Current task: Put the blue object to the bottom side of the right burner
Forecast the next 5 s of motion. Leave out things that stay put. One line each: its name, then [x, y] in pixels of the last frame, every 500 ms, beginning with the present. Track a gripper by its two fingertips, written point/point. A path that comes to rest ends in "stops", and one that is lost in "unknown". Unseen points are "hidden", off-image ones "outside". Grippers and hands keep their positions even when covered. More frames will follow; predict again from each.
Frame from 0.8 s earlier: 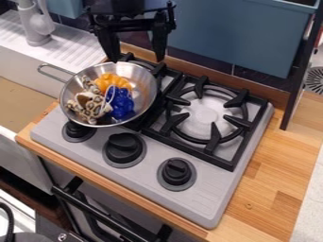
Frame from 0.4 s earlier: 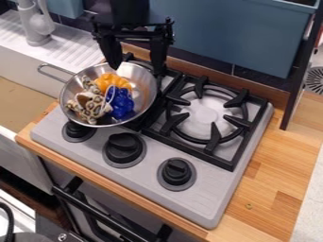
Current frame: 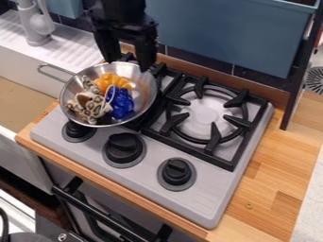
blue toy berry cluster: [120, 103] [120, 103] [120, 103] [120, 102] [119, 101] [119, 100] [118, 75] [138, 67] [162, 86] [167, 119] [168, 139]
black robot gripper: [113, 64]/[145, 71] [106, 70]/[134, 80] [99, 76]/[124, 88] [103, 80]/[123, 89] [106, 84]/[121, 91] [109, 87]/[120, 93] [110, 64]/[120, 68] [129, 56]/[139, 60] [153, 76]/[165, 79] [158, 108]/[171, 112] [158, 128]/[173, 133]

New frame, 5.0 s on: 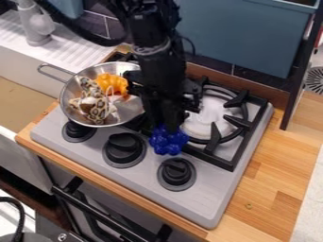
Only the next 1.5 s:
blue toy berry cluster: [168, 139] [159, 140] [154, 142] [154, 144]
black robot gripper: [158, 128]/[173, 133] [150, 127]/[180, 134] [145, 113]/[185, 119] [143, 86]/[185, 89]

